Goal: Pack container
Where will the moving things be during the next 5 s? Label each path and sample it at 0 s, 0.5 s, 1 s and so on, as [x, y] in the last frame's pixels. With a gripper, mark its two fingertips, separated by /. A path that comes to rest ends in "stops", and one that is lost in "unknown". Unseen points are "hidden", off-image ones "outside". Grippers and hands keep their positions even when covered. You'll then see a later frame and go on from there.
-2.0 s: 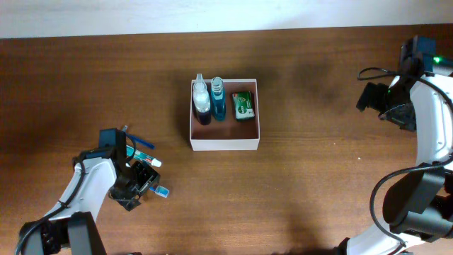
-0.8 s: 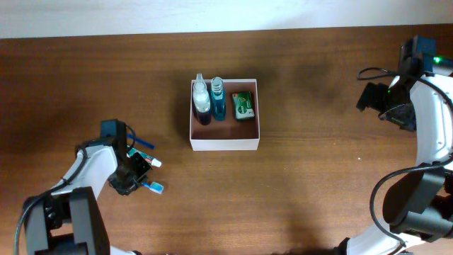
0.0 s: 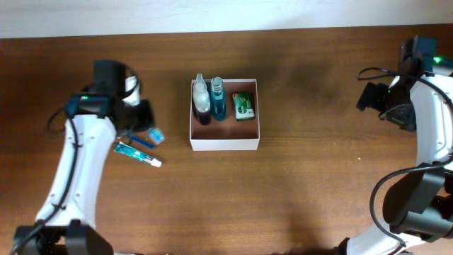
blue toothbrush: [138, 123] [229, 104] [240, 111] [227, 127] [224, 132] stops
robot's left gripper: [150, 119]/[151, 119] [225, 110]/[225, 111] [224, 109]/[224, 110] [215, 108]/[212, 121] [214, 87]/[223, 117] [148, 100]/[185, 110] [124, 128]/[155, 112] [134, 147]/[156, 124] [128, 167]/[147, 142] [134, 175]/[147, 156] [137, 165]/[140, 161]

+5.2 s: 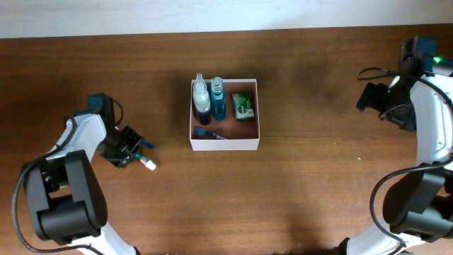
teal toothpaste tube: [135, 154] [149, 105] hidden hidden [228, 118] [231, 130] stops
robot's left gripper: [141, 157]/[142, 156] [153, 109]/[155, 108] [221, 106]/[222, 108] [213, 96]/[213, 98] [213, 100]/[215, 116] [217, 104]/[226, 120] [170, 101]/[192, 103] [138, 108]/[165, 96] [135, 128]/[147, 108] [142, 145]/[153, 125] [136, 151]/[146, 133]

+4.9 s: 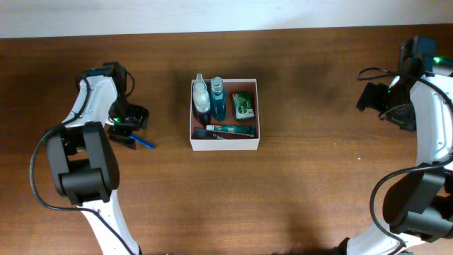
blue disposable razor: [137, 138] [137, 142] [134, 135] [159, 86] [220, 84] [217, 98] hidden hidden [225, 135] stops
robot's left gripper: [136, 148]/[145, 130] [140, 144]/[140, 144] [138, 138]/[139, 137] [163, 81]/[164, 81] [214, 88]/[214, 89] [213, 103]/[213, 105] [220, 111]/[222, 121] [227, 104]/[231, 133] [228, 103]/[232, 135] [222, 62]/[231, 100] [153, 81]/[182, 109]

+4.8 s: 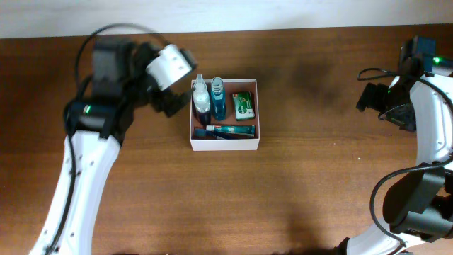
robot's left gripper: [166, 57]/[191, 90] [133, 105]/[170, 126] [119, 144]/[159, 154] [117, 156]/[156, 162] [117, 161]/[156, 166] stops
robot's right gripper: [362, 110]/[397, 125] [362, 110]/[396, 125] [362, 110]/[396, 125] [362, 110]/[396, 125] [362, 110]/[396, 125] [362, 110]/[396, 125] [362, 110]/[396, 125] [362, 109]/[397, 124] [372, 73]/[426, 77] [340, 131]/[389, 125] [322, 146]/[364, 138]

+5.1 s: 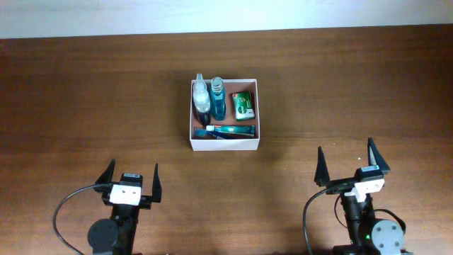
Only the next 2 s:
robot's right gripper: [320, 148]/[363, 140] [315, 152]/[356, 144] [311, 159]/[349, 151] stops

